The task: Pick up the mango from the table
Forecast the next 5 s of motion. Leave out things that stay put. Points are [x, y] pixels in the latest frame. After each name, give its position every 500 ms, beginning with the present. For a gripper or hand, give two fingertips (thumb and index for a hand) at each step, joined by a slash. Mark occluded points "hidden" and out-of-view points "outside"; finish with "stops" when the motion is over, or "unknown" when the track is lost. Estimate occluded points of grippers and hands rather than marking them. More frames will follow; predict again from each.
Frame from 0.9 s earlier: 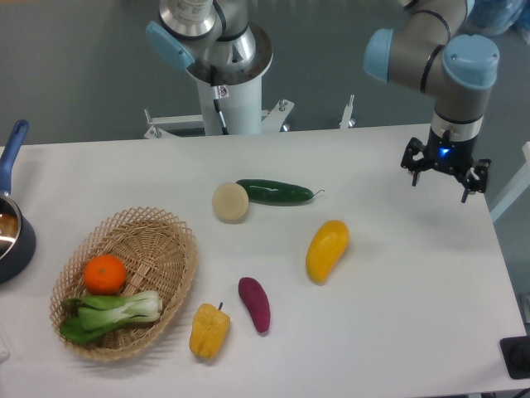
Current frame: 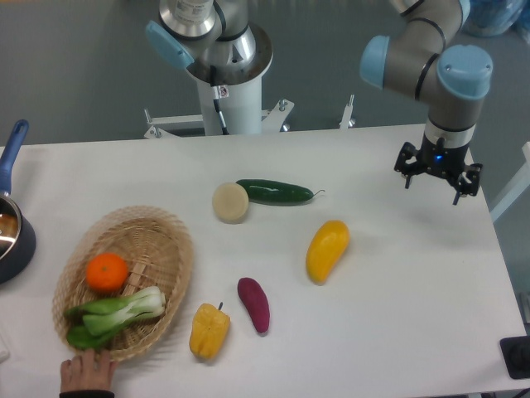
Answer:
yellow mango: [327, 251] [327, 251] [327, 251] [327, 251] [327, 251] [327, 251] [328, 252] [331, 255] [345, 250] [394, 241] [440, 225]
wicker basket: [123, 283] [95, 290] stops
orange: [107, 273] [73, 293] stops
green bok choy: [113, 316] [101, 322] stops
human hand: [115, 362]/[104, 351] [128, 359]/[115, 347] outside outside outside outside outside outside outside outside outside
gripper: [456, 200]/[412, 185] [451, 204]/[406, 193] [442, 223]/[395, 212] [407, 241]/[361, 231] [367, 251]/[324, 239] [356, 249]/[314, 237] [354, 251]/[313, 239] [357, 253]/[316, 240] [357, 242]/[342, 237] [405, 236]/[387, 232] [454, 222]/[435, 217]

